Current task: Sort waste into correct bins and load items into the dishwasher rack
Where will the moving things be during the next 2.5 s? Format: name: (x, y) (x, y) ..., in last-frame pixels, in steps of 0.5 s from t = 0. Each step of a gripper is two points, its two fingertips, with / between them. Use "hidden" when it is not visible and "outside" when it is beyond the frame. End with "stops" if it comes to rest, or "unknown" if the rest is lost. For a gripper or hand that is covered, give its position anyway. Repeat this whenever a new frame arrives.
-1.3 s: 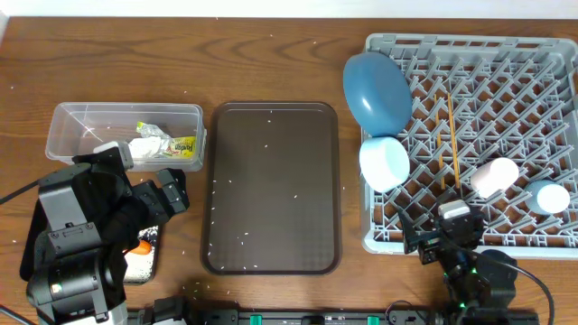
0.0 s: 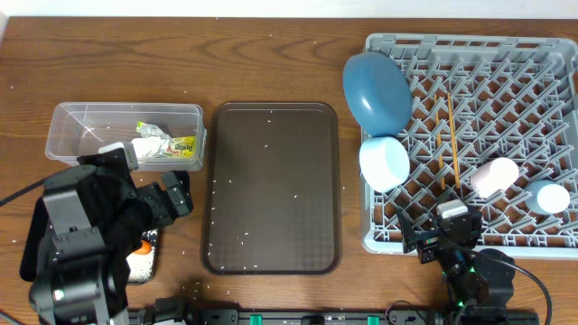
robot's left gripper: (139, 189)/(187, 176) (145, 171)/(197, 172) (158, 184)/(205, 186) stops

